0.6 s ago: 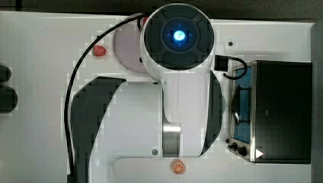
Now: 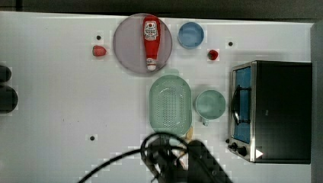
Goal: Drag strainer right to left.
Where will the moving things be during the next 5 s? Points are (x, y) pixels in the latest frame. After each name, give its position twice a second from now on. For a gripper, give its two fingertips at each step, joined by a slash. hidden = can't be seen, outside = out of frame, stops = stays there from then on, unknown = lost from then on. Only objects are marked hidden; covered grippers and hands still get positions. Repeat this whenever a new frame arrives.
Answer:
green oval strainer: (171, 105) (171, 105) (171, 105) (169, 106) (167, 107) (164, 107) (143, 112) (126, 112) (112, 110) (99, 108) (86, 105)
gripper: outside/(164, 147) (184, 127)/(167, 101) (175, 128)/(165, 107) (163, 110)/(159, 88) (156, 124)/(153, 104) (146, 117)/(146, 96) (124, 123)/(124, 102) (110, 124)/(110, 103) (95, 114)/(95, 94) (85, 112)/(87, 92) (72, 113)/(74, 93)

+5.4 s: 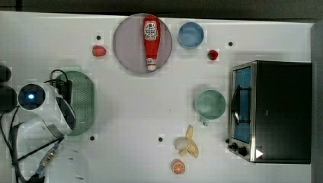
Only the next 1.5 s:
gripper: (57, 110)/(59, 89) (53, 113)/(55, 93) (59, 128)/(57, 105) (77, 114)/(60, 85)

